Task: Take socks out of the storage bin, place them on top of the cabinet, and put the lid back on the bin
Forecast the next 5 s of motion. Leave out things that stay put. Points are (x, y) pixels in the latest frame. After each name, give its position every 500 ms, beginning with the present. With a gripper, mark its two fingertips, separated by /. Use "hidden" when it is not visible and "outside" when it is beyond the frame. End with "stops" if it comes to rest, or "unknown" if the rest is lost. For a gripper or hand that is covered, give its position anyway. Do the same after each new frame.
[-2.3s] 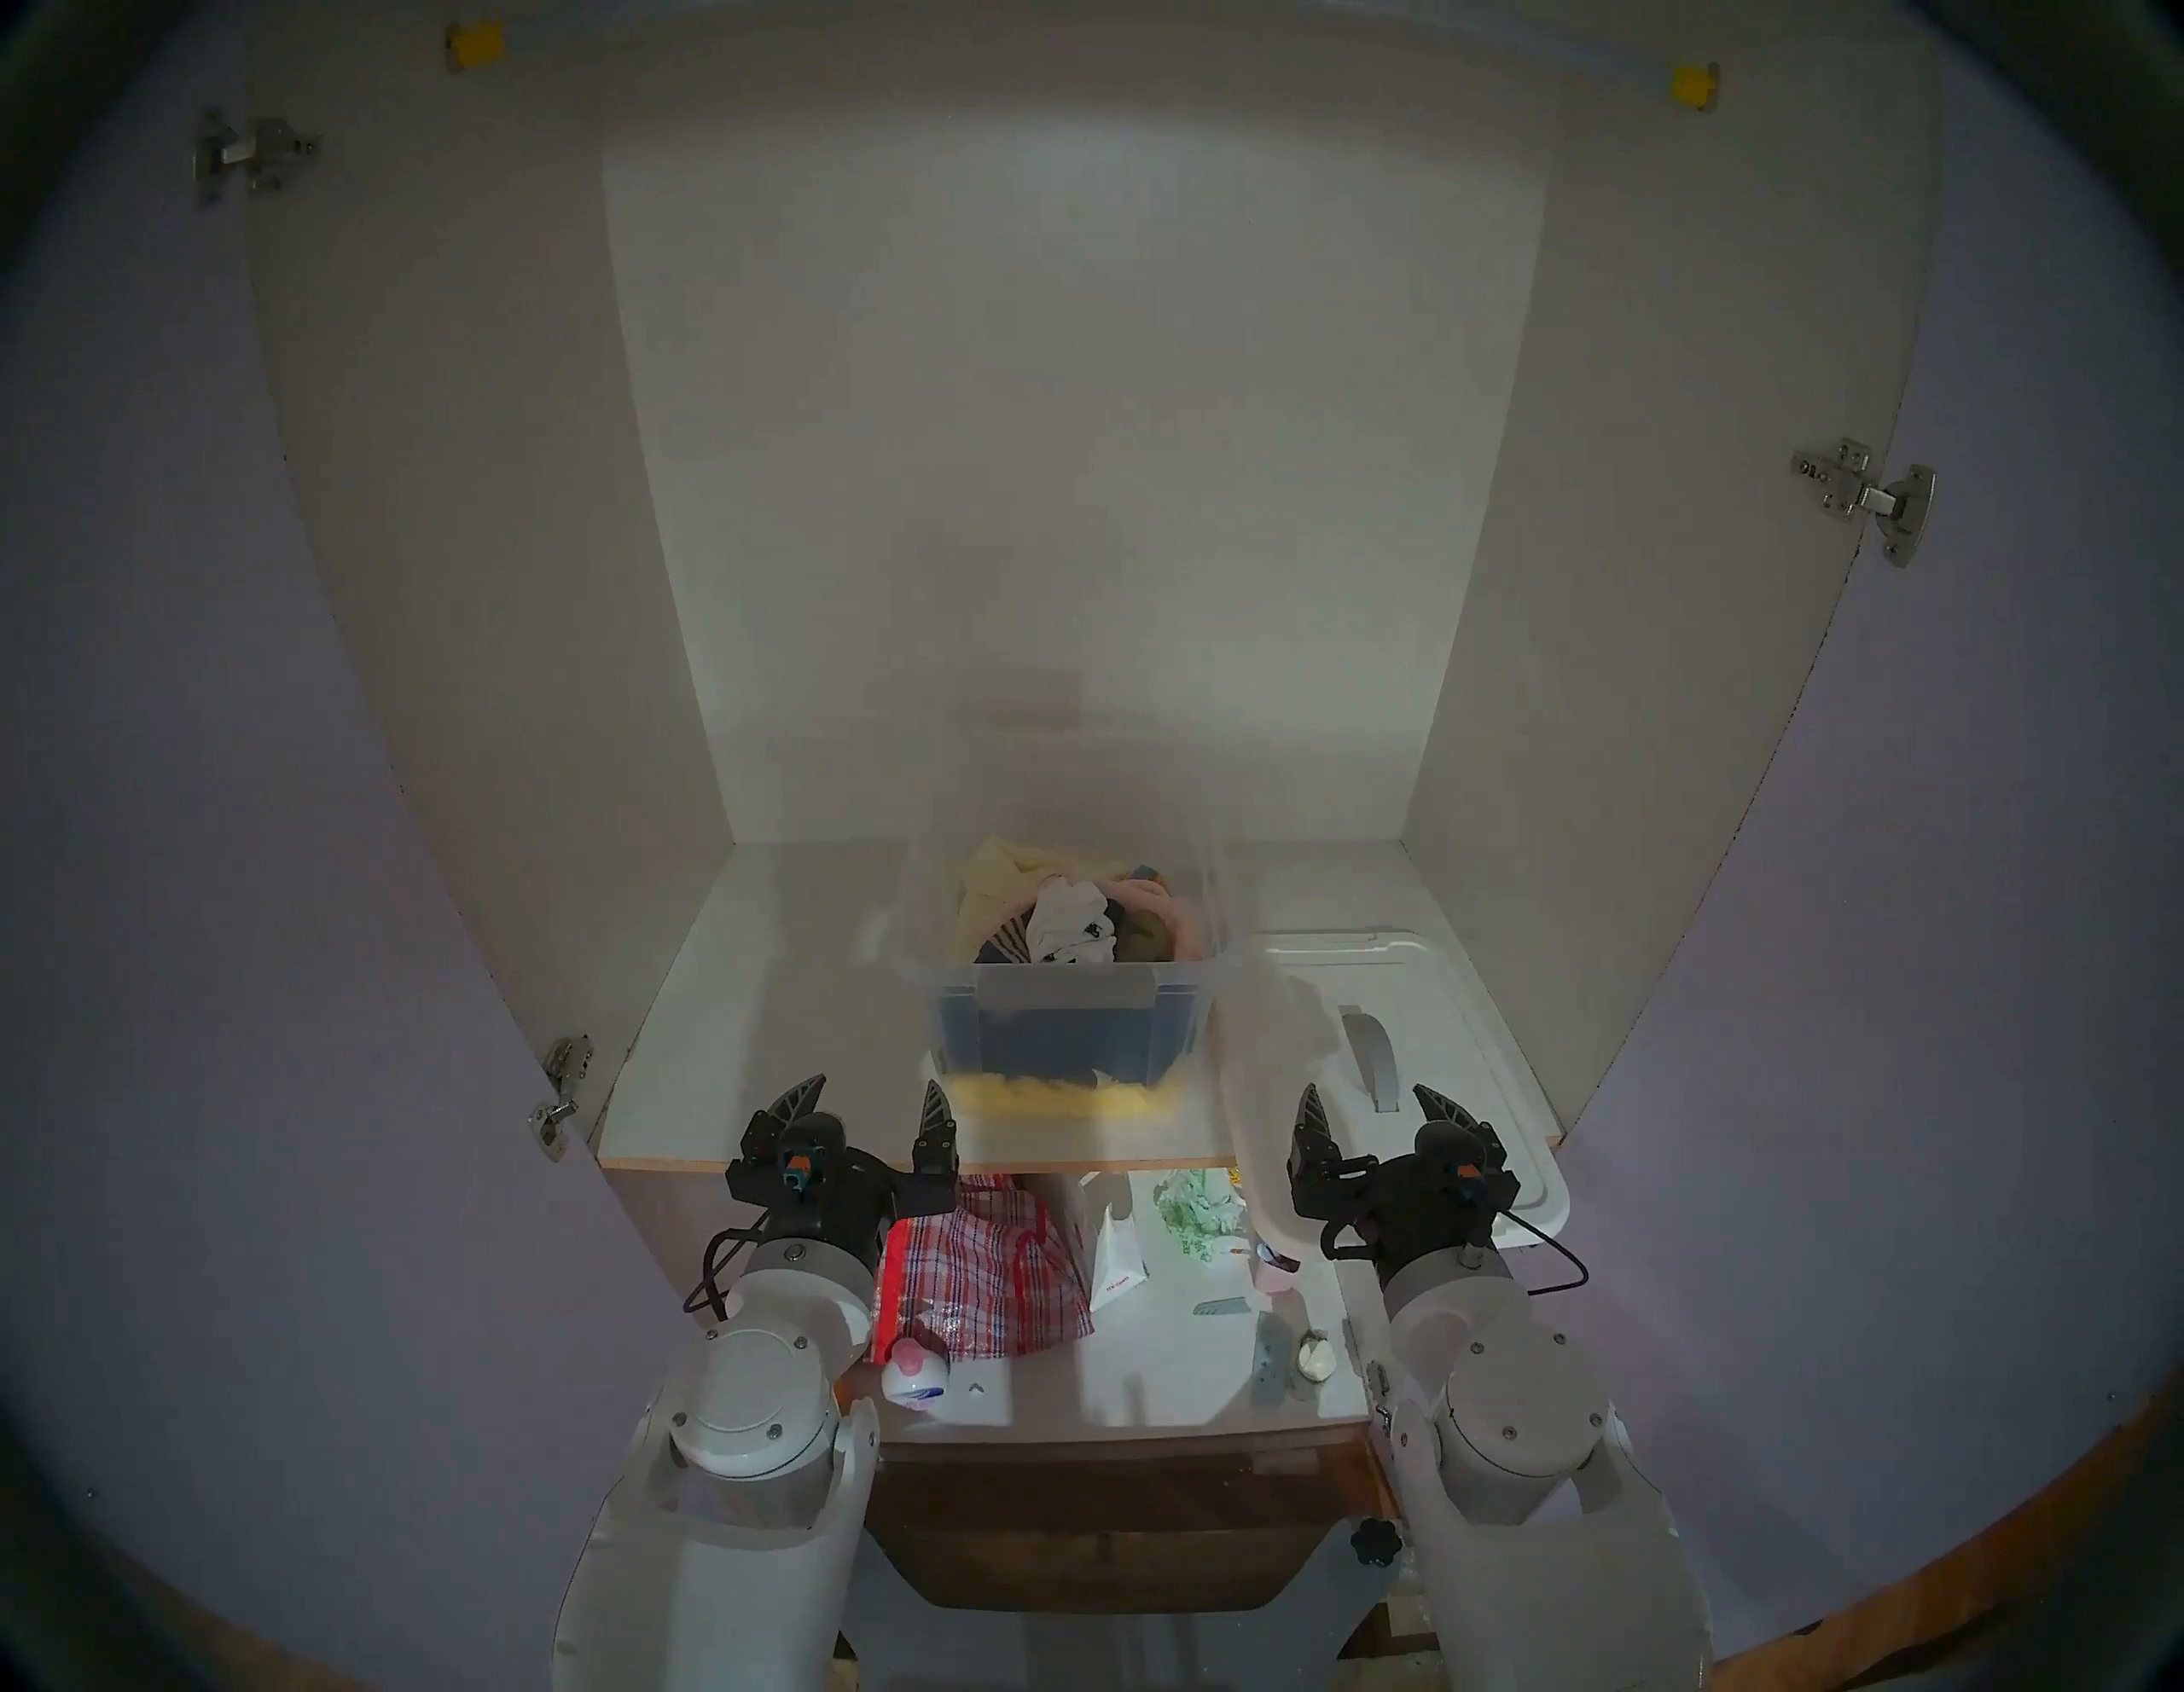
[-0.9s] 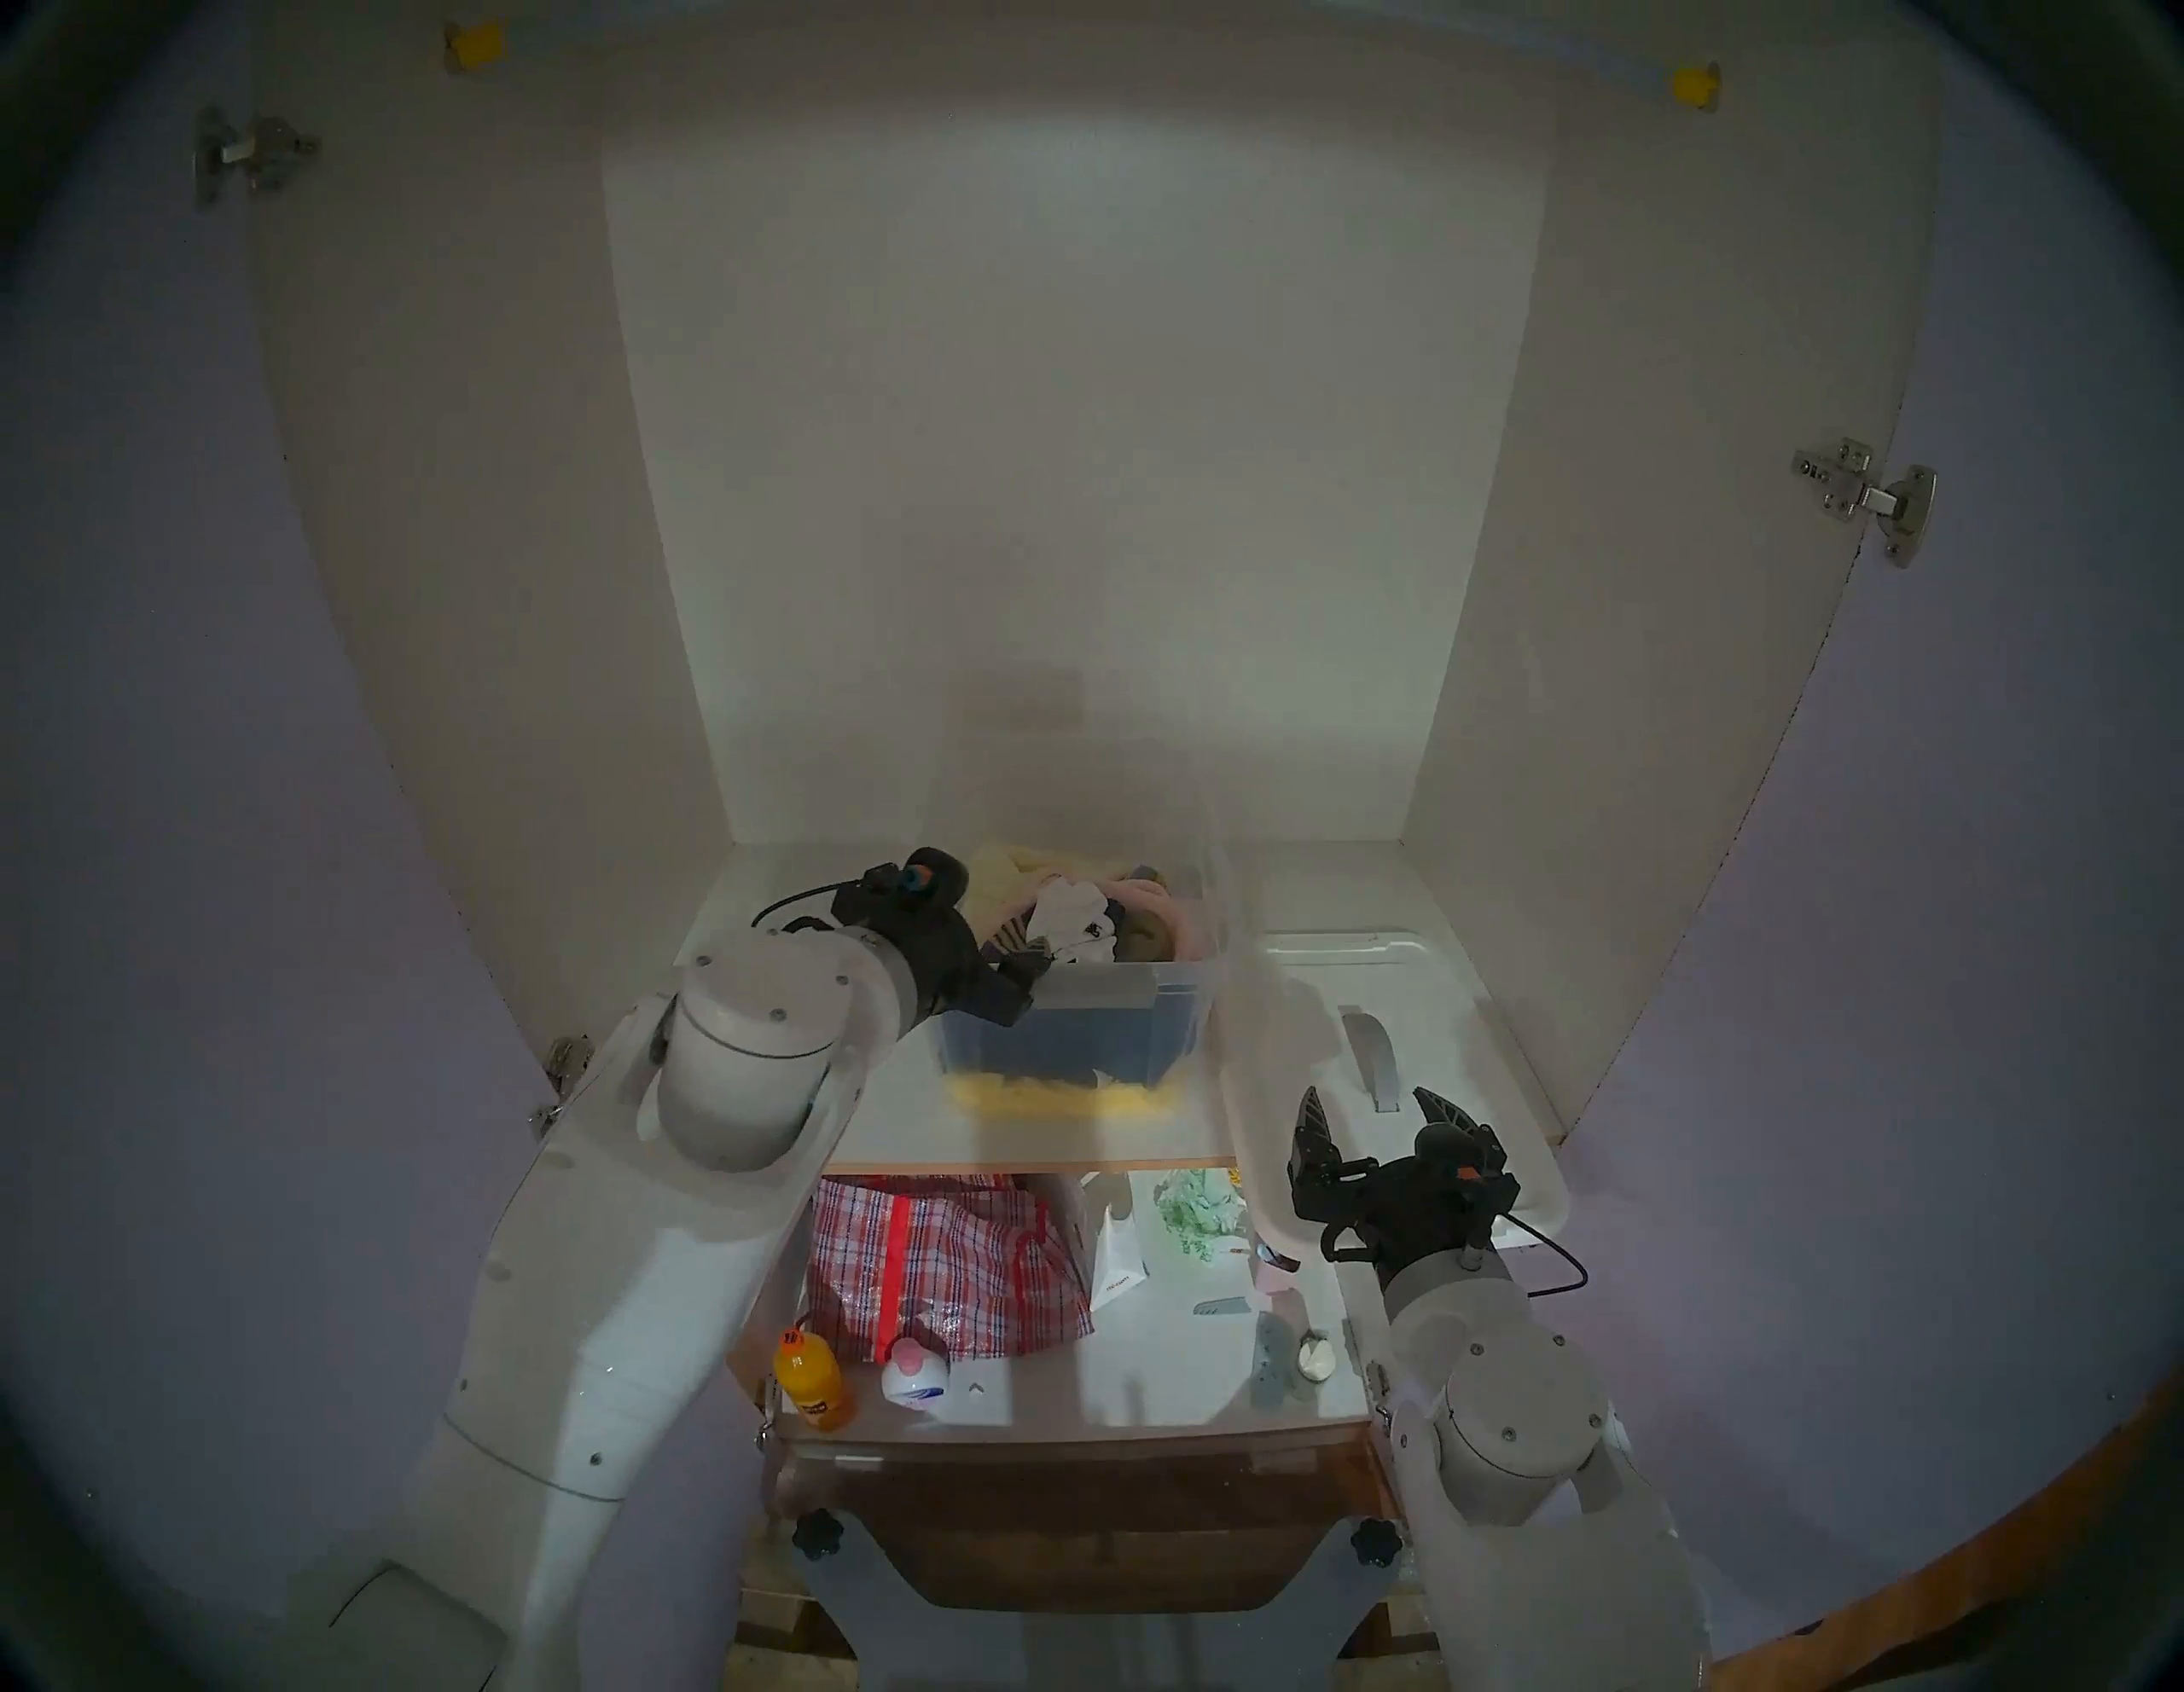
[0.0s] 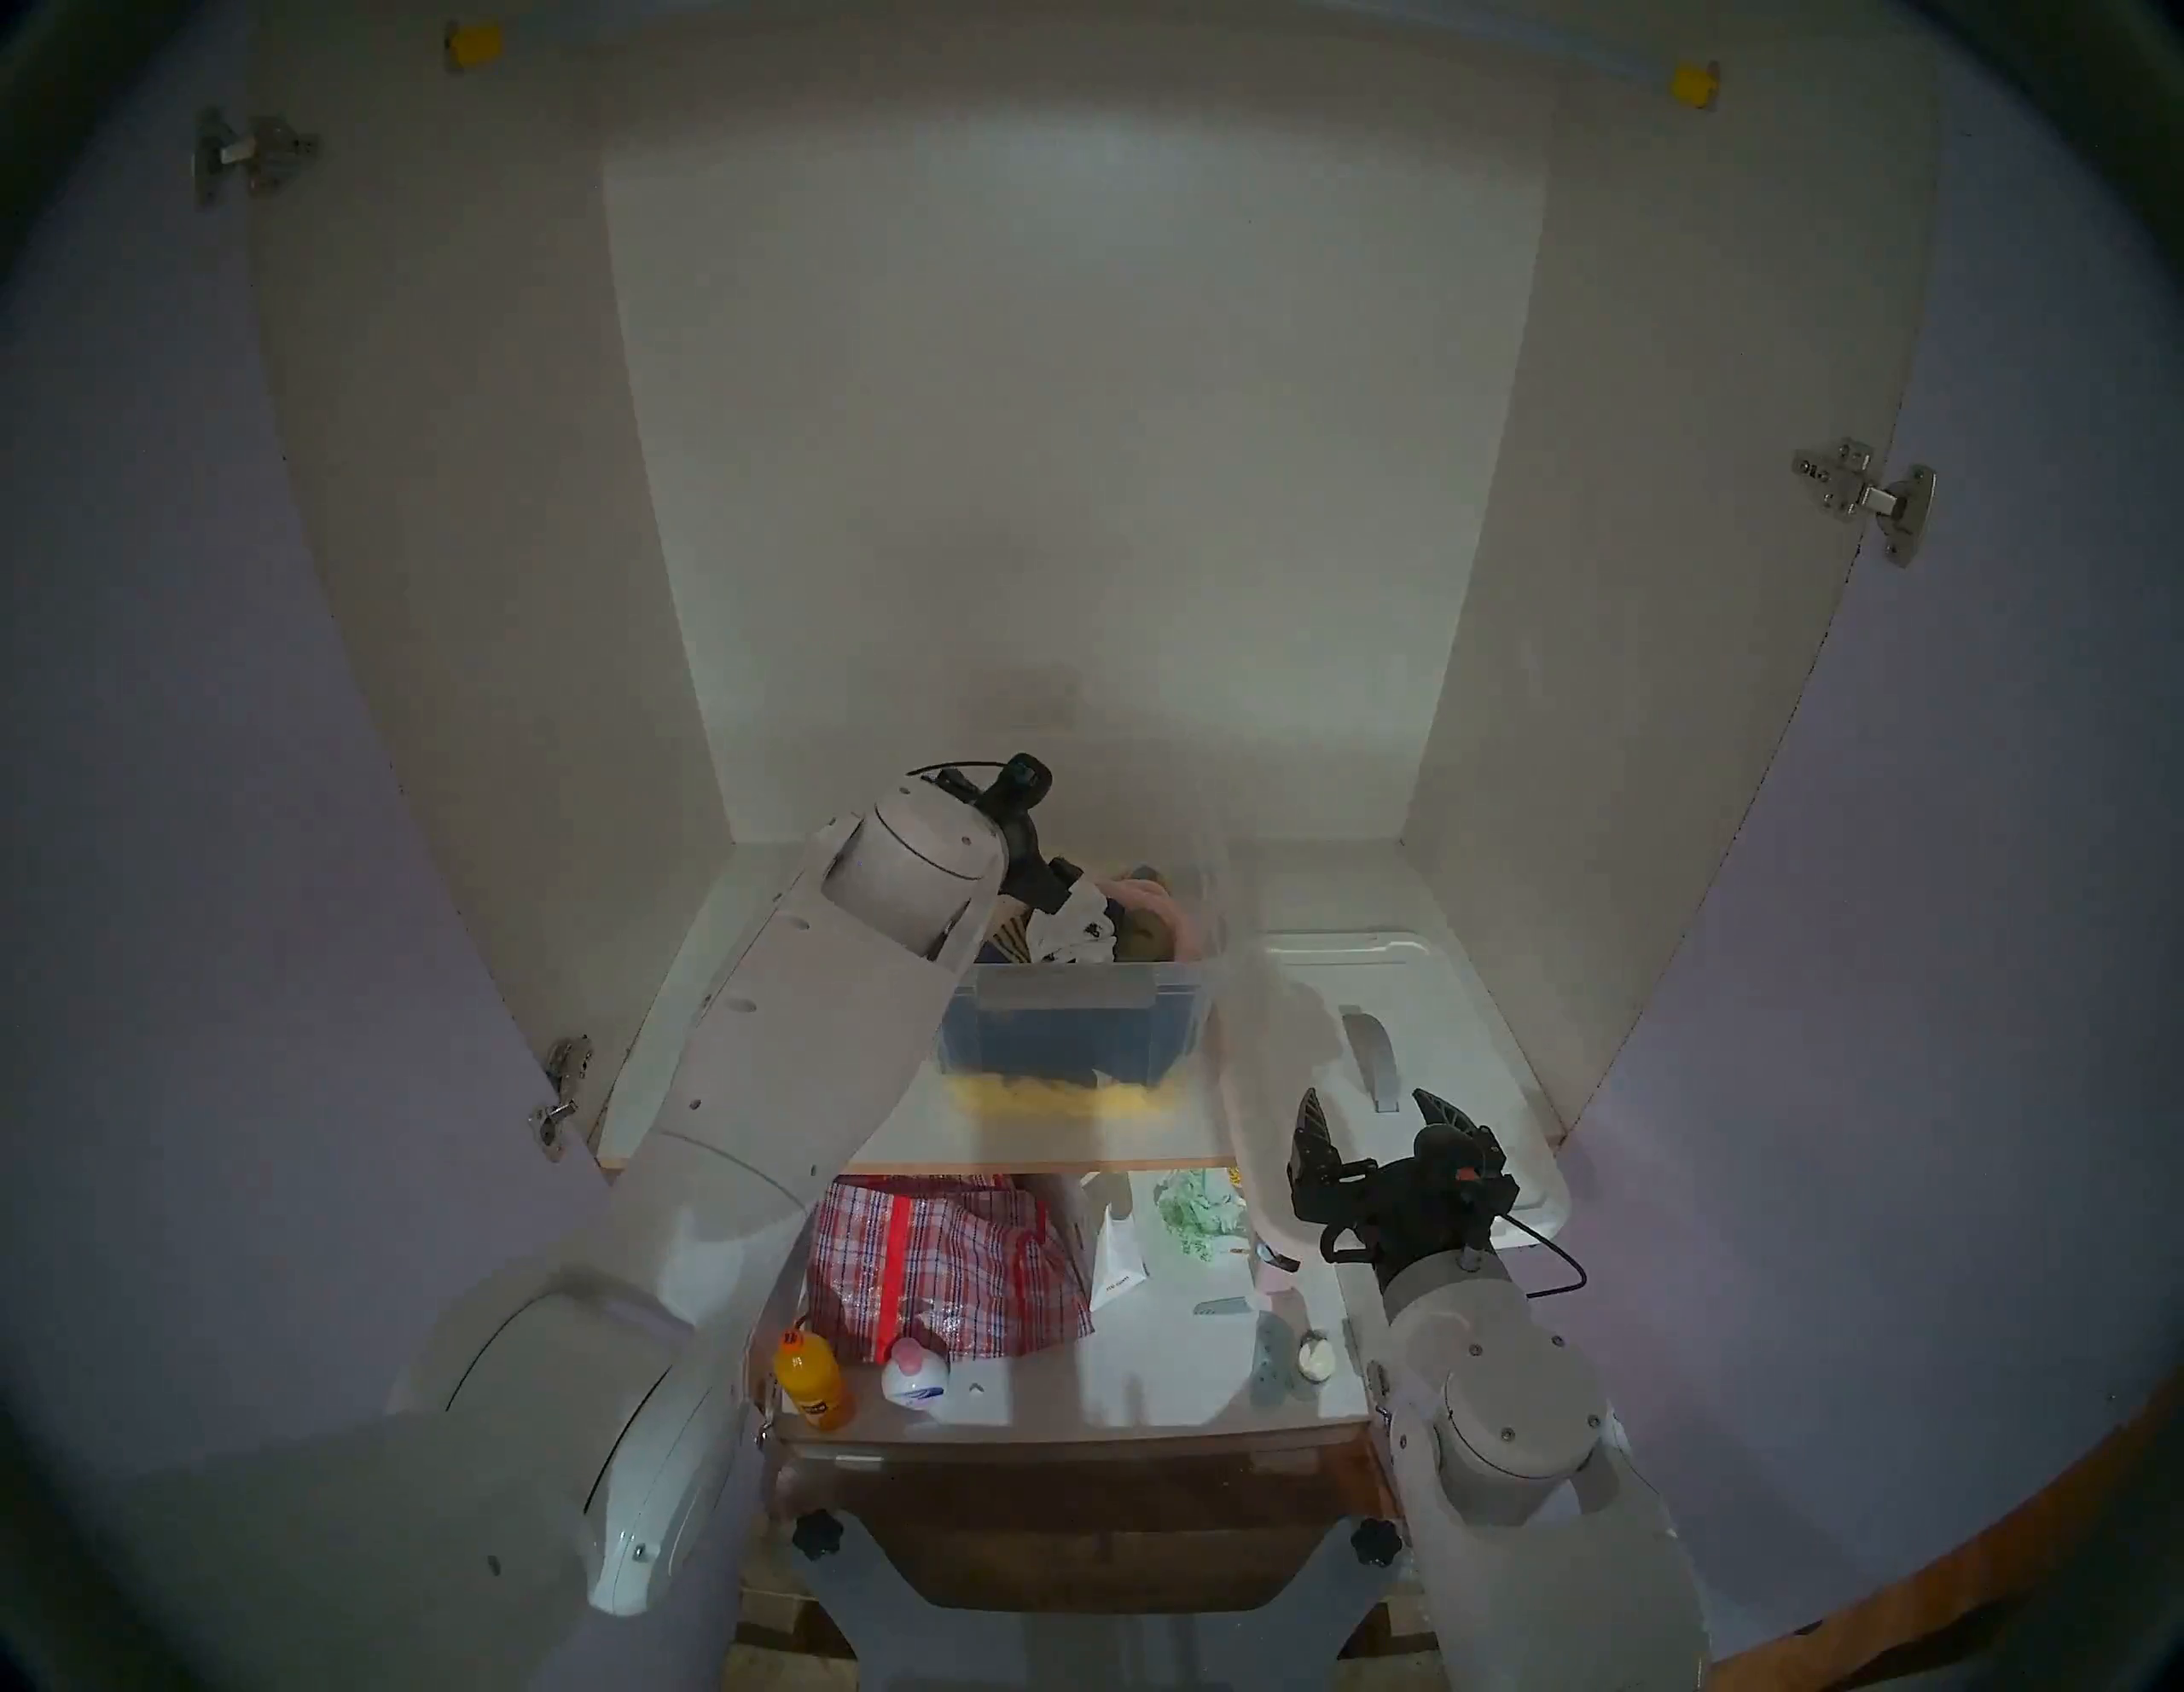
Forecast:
white socks with black spots: (1071, 925) (1071, 925) (1071, 925) (1071, 925) (1071, 925) (1071, 914) (1011, 818) (962, 740) hidden hidden (744, 972)
robot's left gripper: (989, 799)/(1059, 854) (1049, 796)/(1108, 852) (1047, 802)/(1102, 858) (1027, 919)/(1078, 973) (1038, 904)/(1090, 960) (1057, 909)/(1059, 911) (1032, 790)/(1034, 792) (903, 734)/(906, 736) (808, 786)/(811, 788) (763, 857)/(766, 860) (712, 956)/(754, 985)
robot's right gripper: (1412, 1091)/(1312, 1092) (1412, 1090)/(1312, 1092) (1413, 1090)/(1312, 1091) (1413, 1090)/(1312, 1091) (1413, 1090)/(1312, 1091) (1413, 1090)/(1312, 1092) (1412, 1091)/(1312, 1093) (1411, 1094)/(1311, 1095) (1411, 1055)/(1314, 1055) (1379, 1029)/(1291, 1026) (1362, 1040)/(1276, 1040)

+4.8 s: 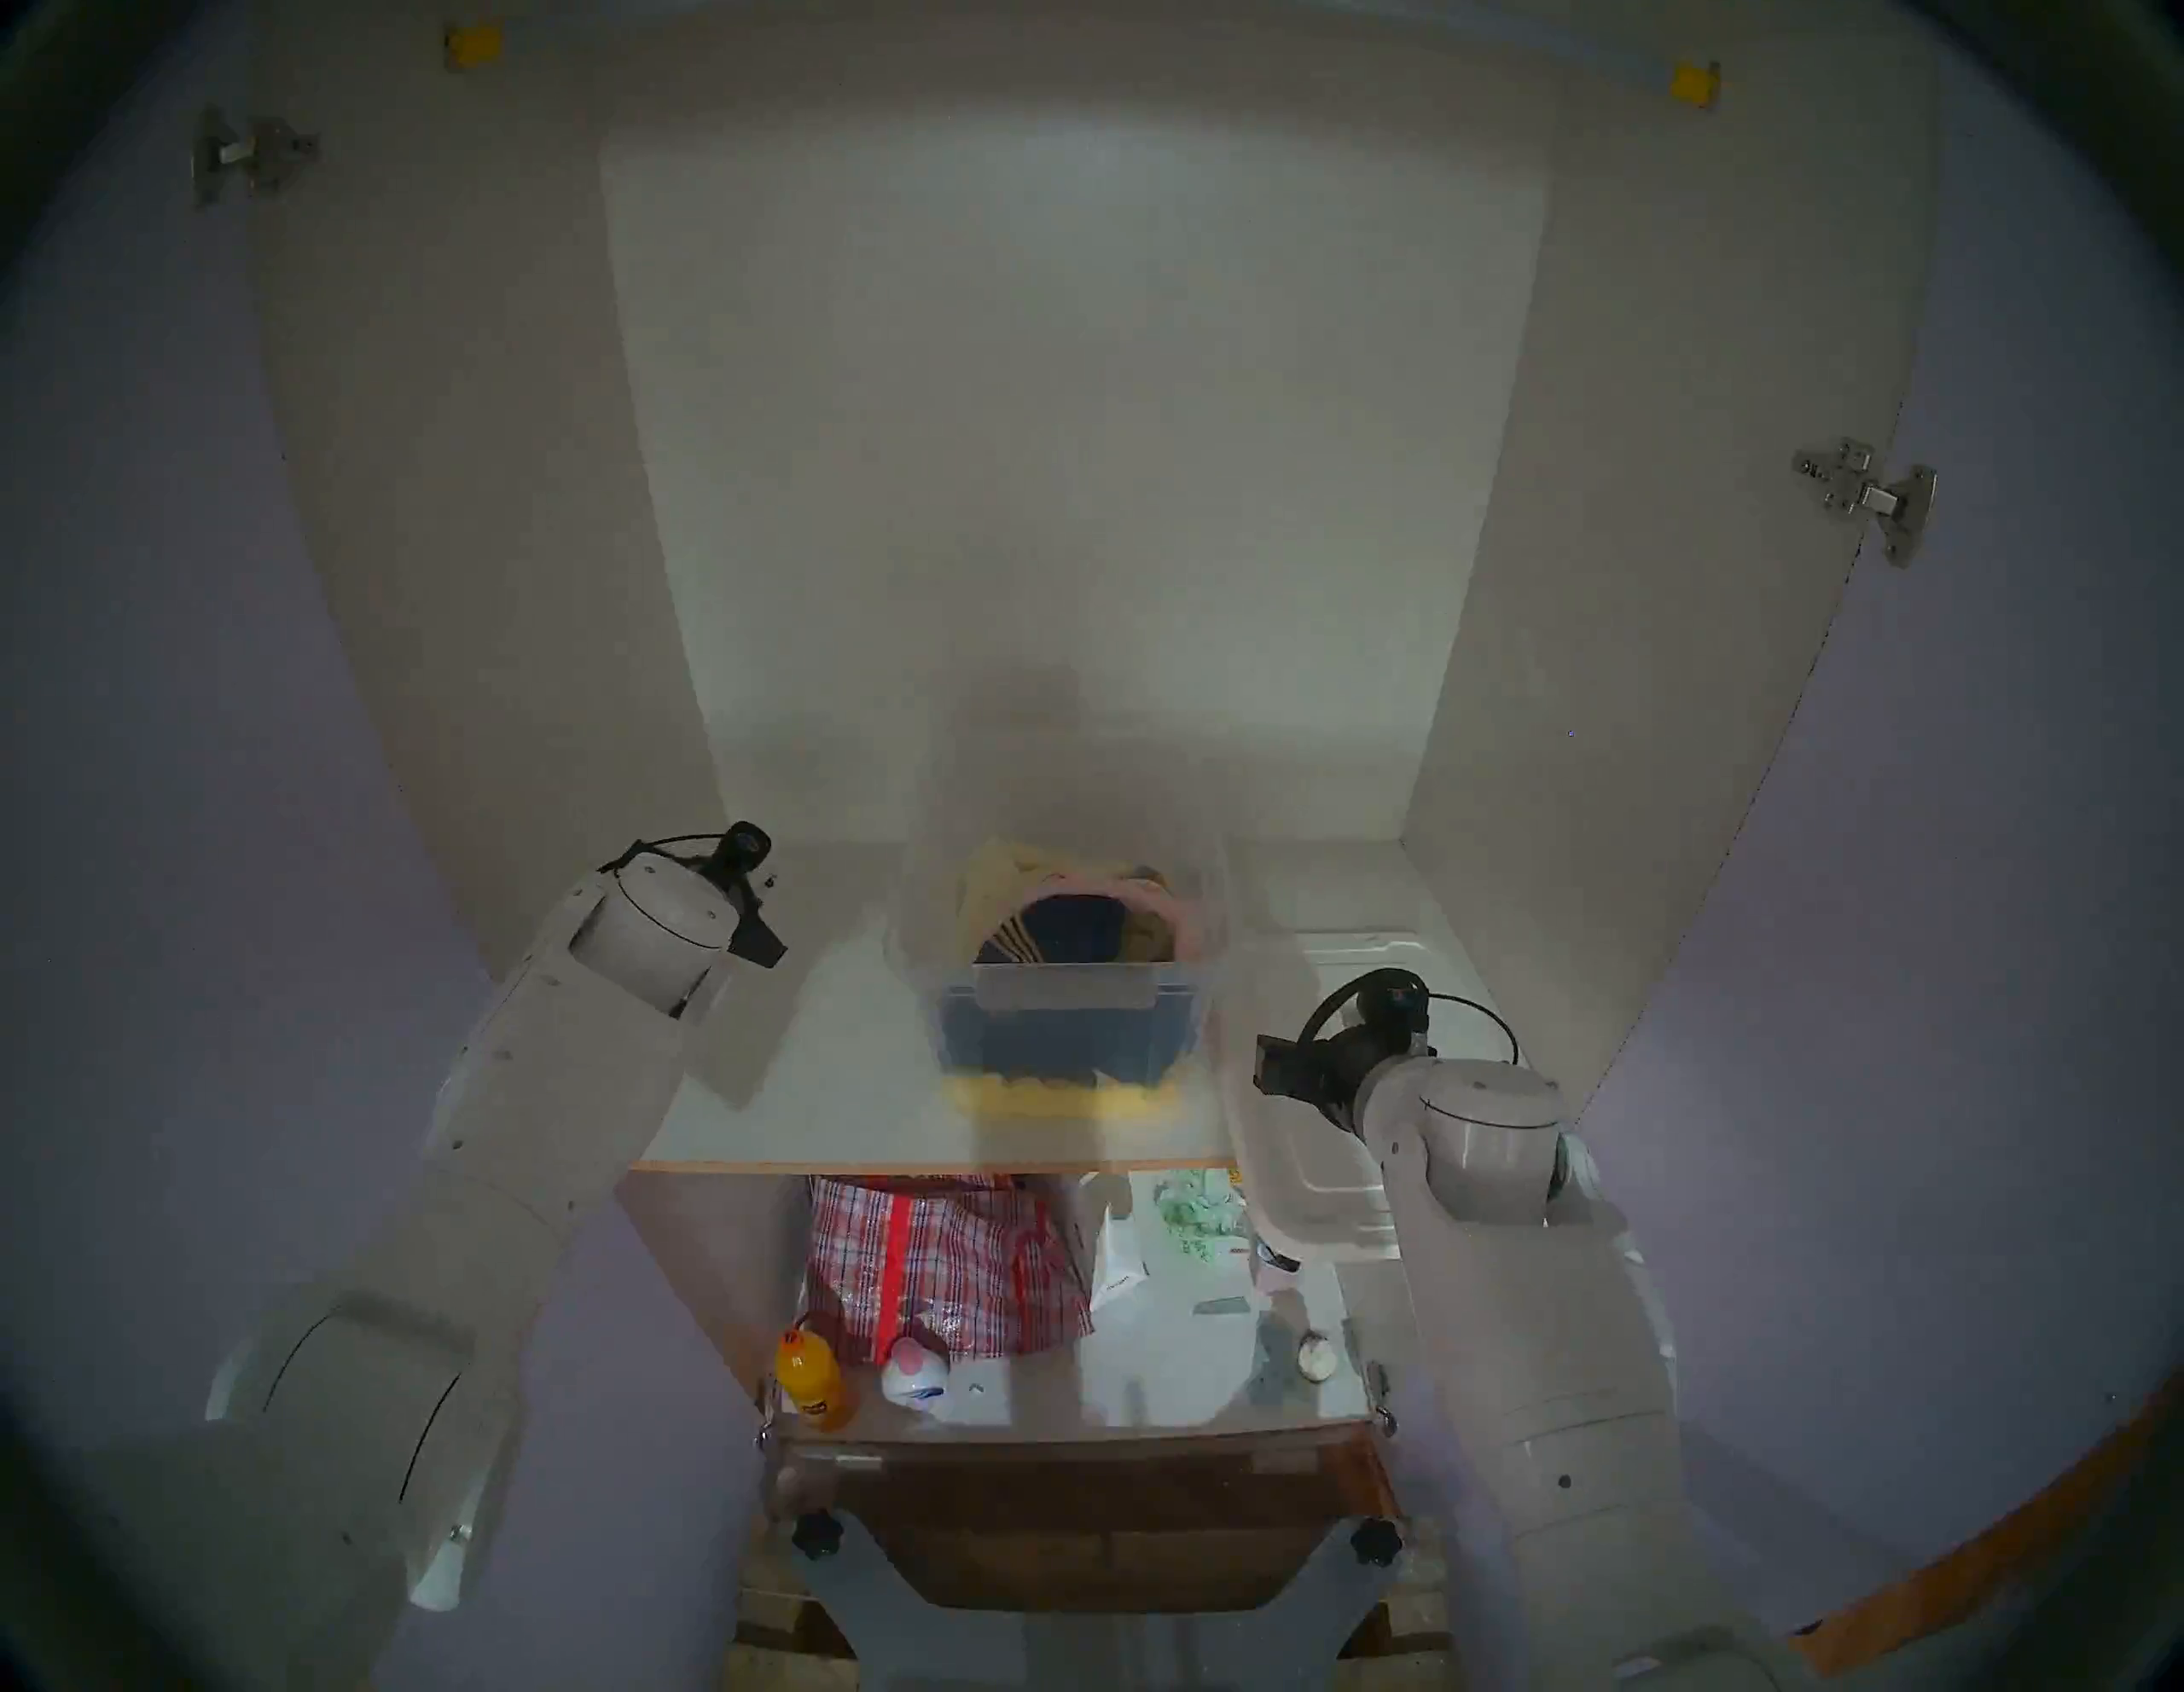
white socks with black spots: (741, 921) (762, 992) (788, 1023) stops
robot's left gripper: (718, 883)/(739, 898) (710, 1083)/(765, 1124) (737, 981)/(801, 1026) stops
robot's right gripper: (1352, 1044)/(1267, 1042) (1393, 1056)/(1306, 1060) (1431, 1056)/(1344, 1060) (1449, 1045)/(1363, 1045) (1436, 1041)/(1352, 1029) (1411, 1037)/(1330, 1031) (1406, 1057)/(1331, 1051) (1385, 1019)/(1380, 1019) (1447, 959)/(1444, 958) (1407, 1002)/(1334, 996) (1416, 1053)/(1357, 1046)

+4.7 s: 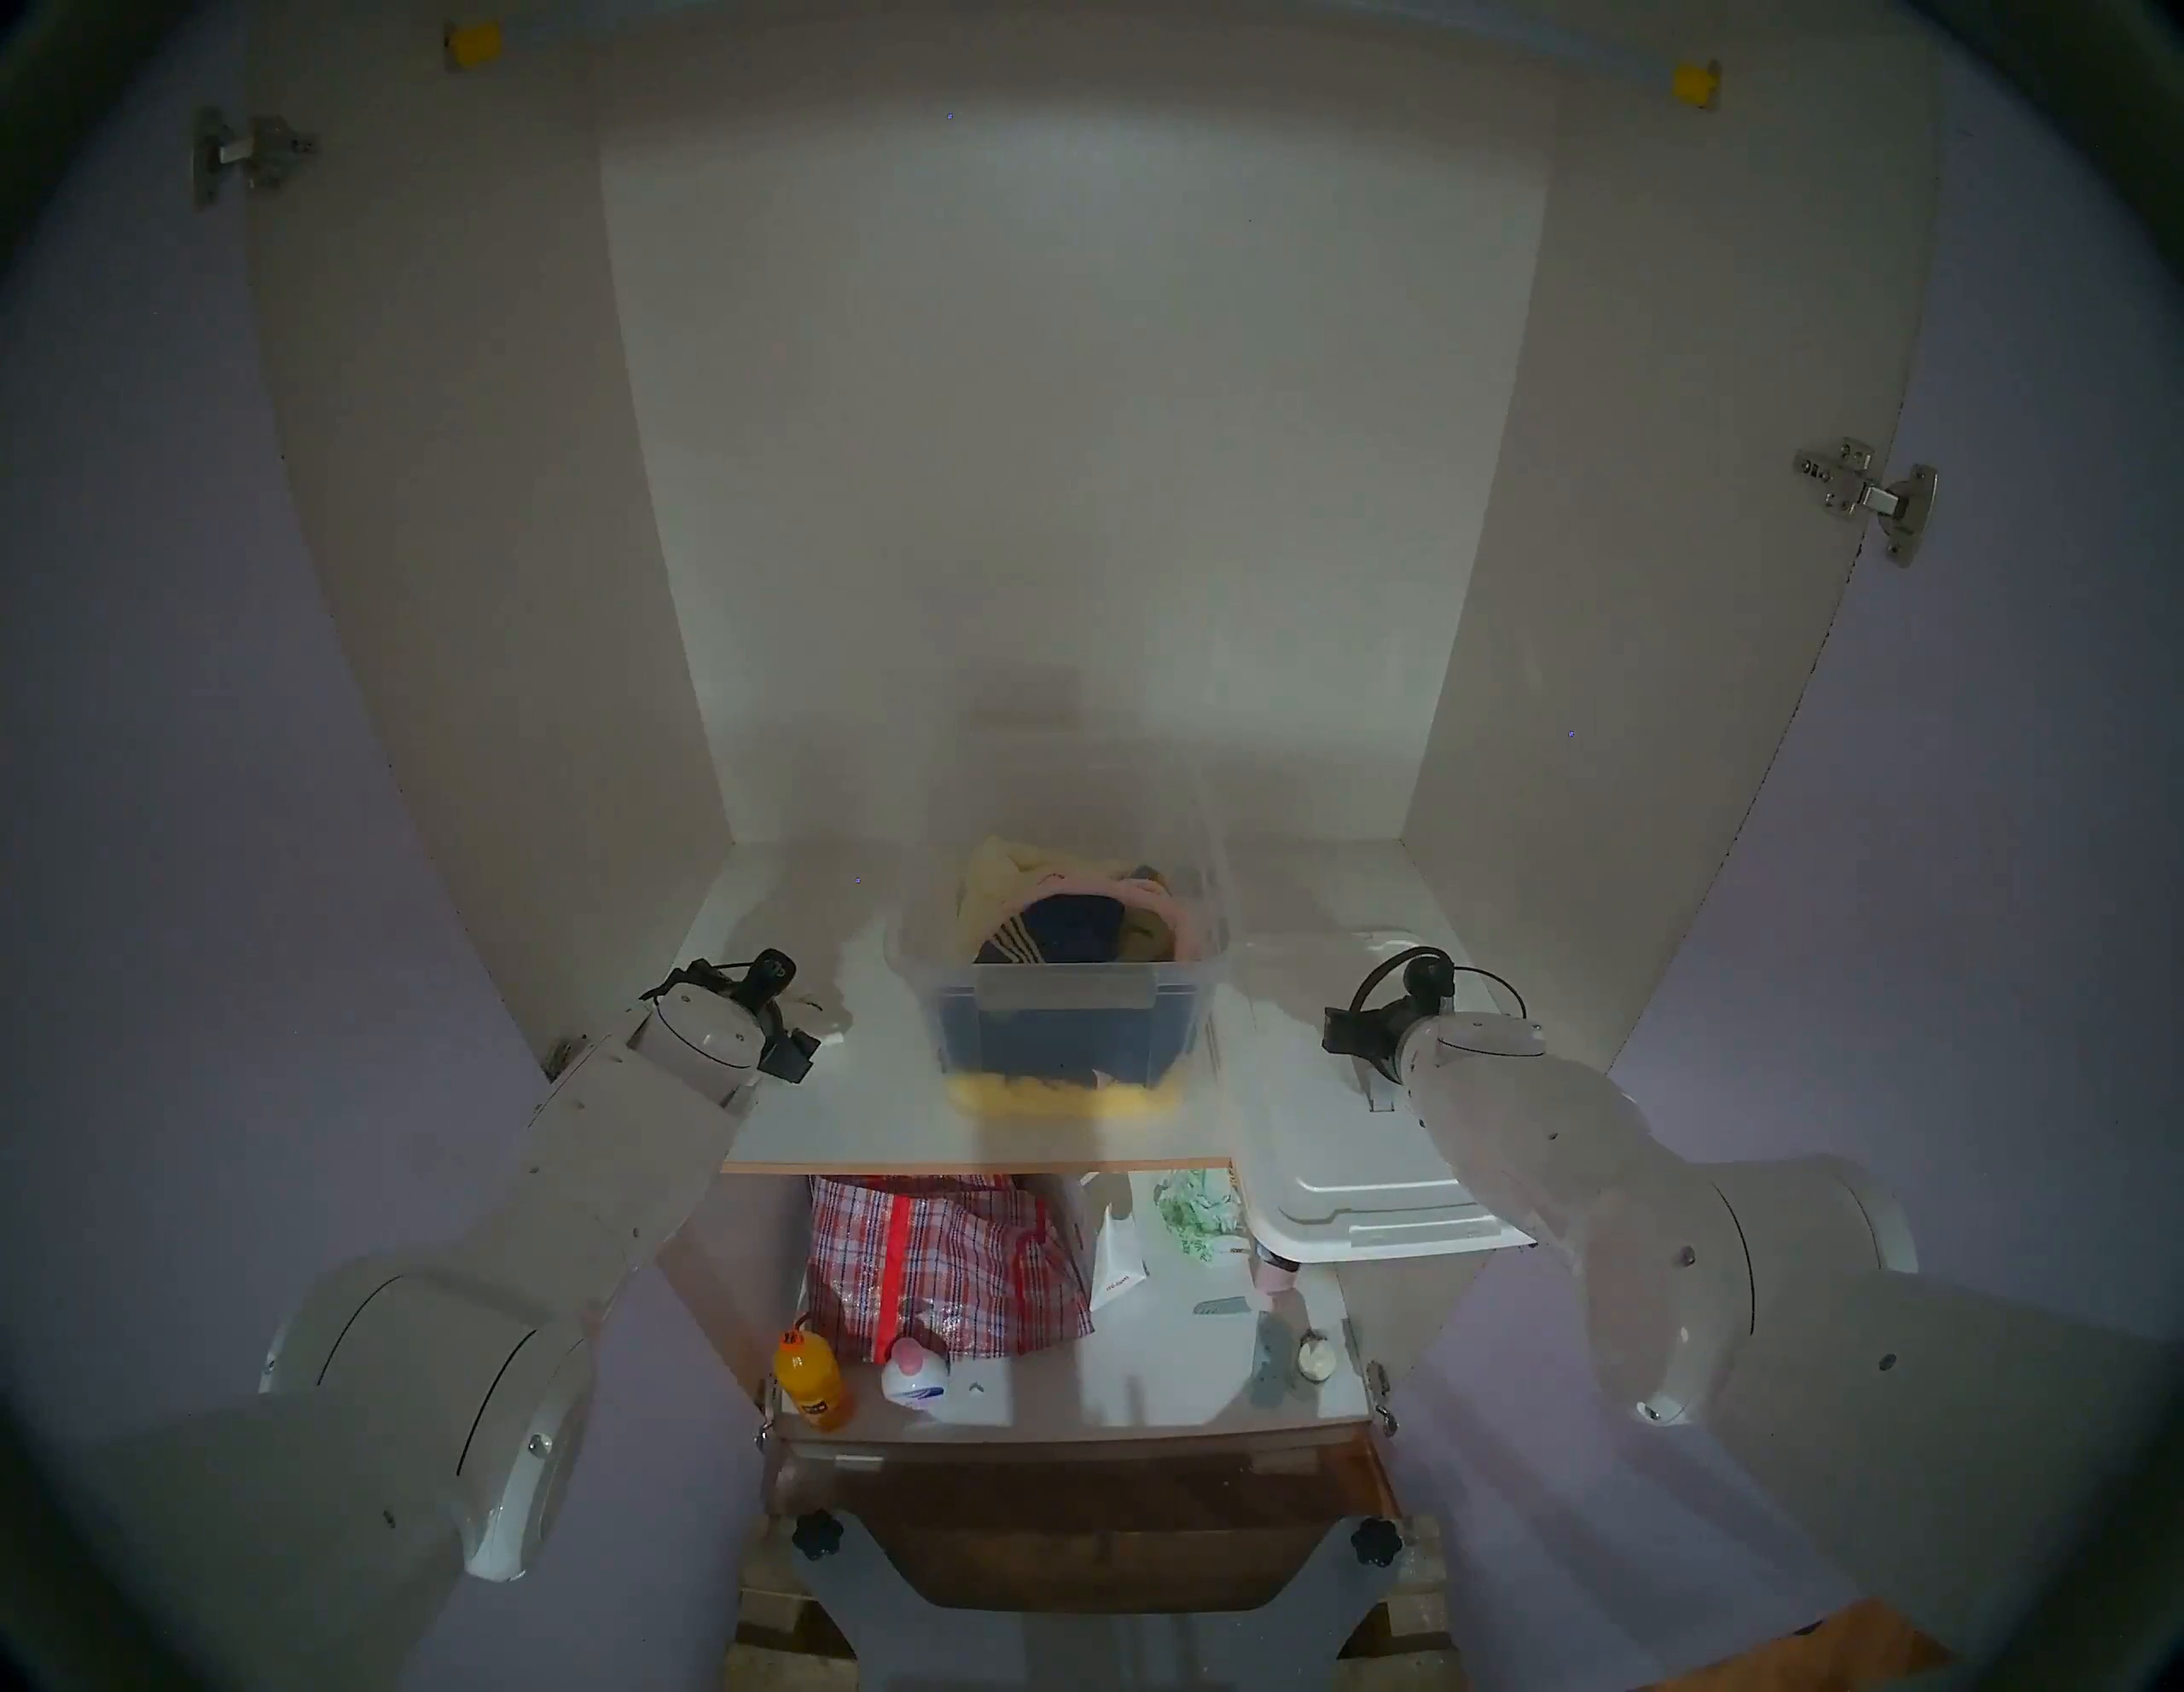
white lid with grey handle: (1382, 1085) (1397, 1080) (1413, 1010) (1385, 908) (1335, 831) (1290, 767) (1202, 796) (1155, 788) (1119, 788) (1089, 812) (1089, 819)
robot's right gripper: (1410, 1021)/(1337, 1016) (1398, 1047)/(1388, 1046) (1441, 985)/(1430, 984) (1457, 884)/(1454, 883) (1389, 775)/(1386, 774) (1331, 743)/(1328, 742) (1233, 765)/(1230, 765) (1189, 742)/(1186, 741) (1166, 759)/(1163, 758) (1142, 777)/(1139, 777) (1143, 785)/(1139, 784)

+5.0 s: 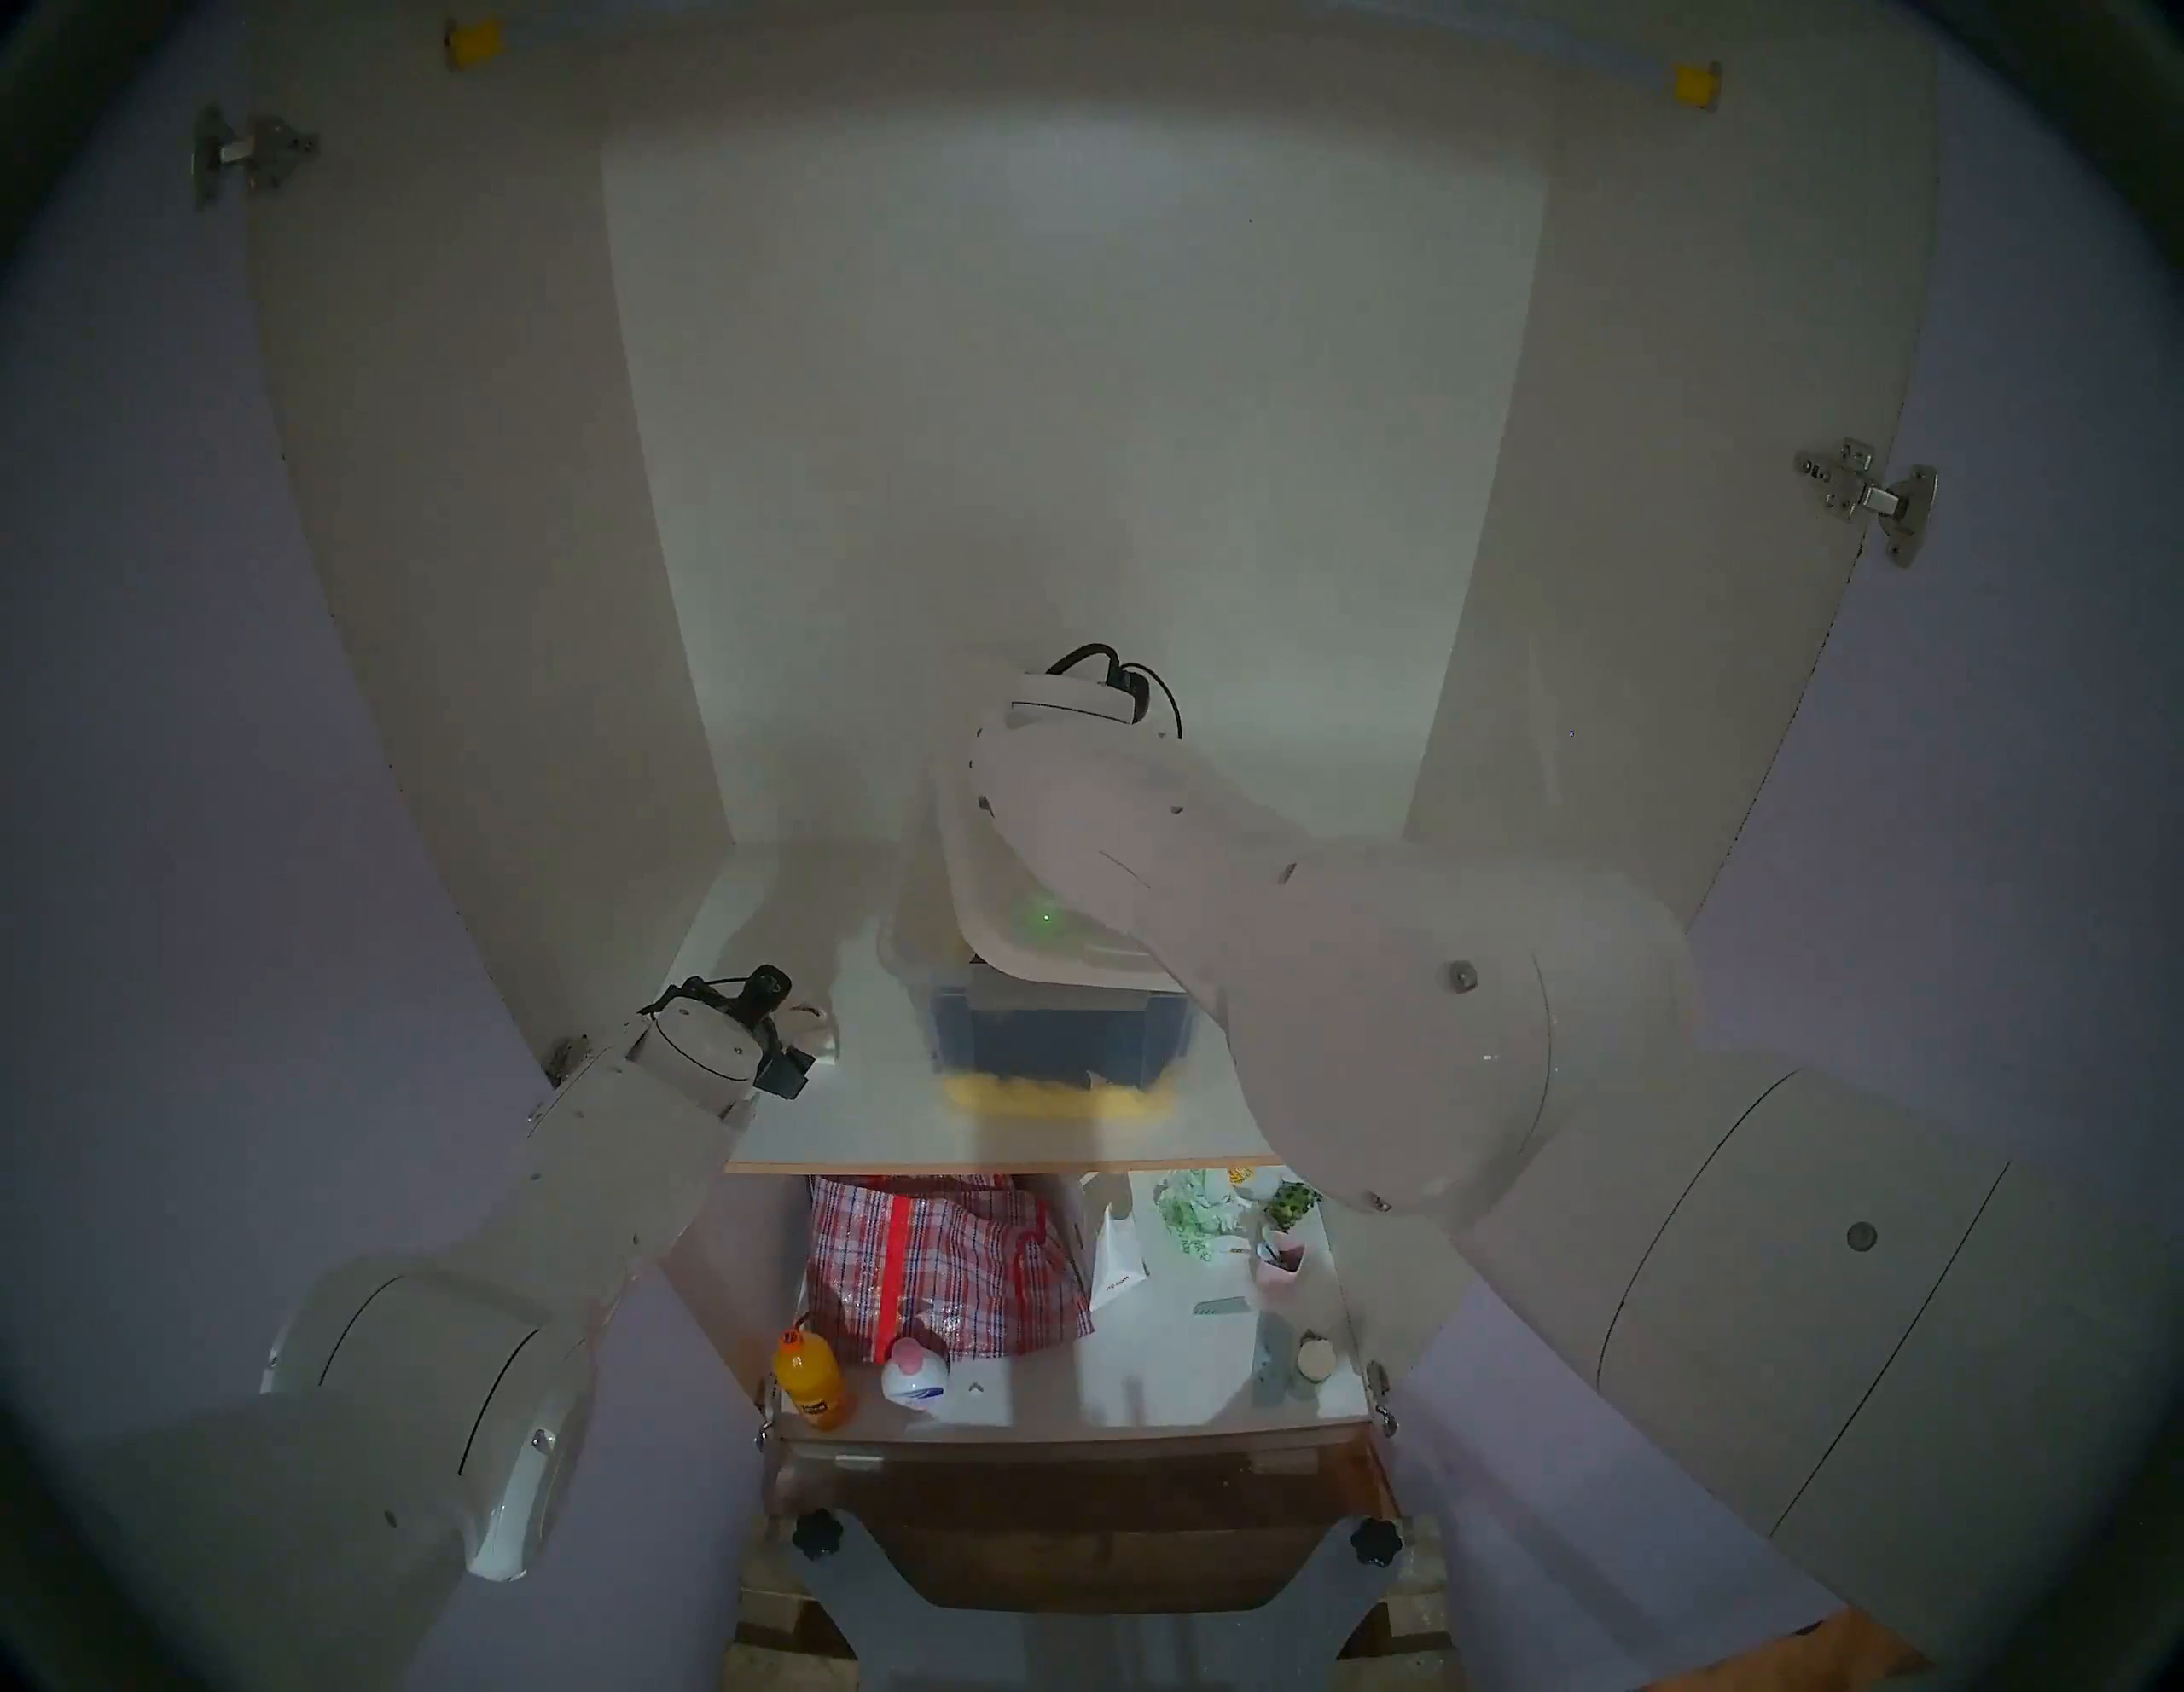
white lid with grey handle: (1089, 819) (1087, 820) (1086, 821) (1085, 822) (1089, 839) (1093, 856) stops
robot's right gripper: (1143, 785)/(1139, 784) (1174, 783)/(1171, 783) (1165, 781)/(1161, 781) (1122, 780)/(1119, 779) (1090, 792)/(1086, 791) (1101, 784)/(1016, 775) (1080, 735)/(994, 731) (1107, 711)/(1022, 708) (1138, 737)/(1057, 726) stops

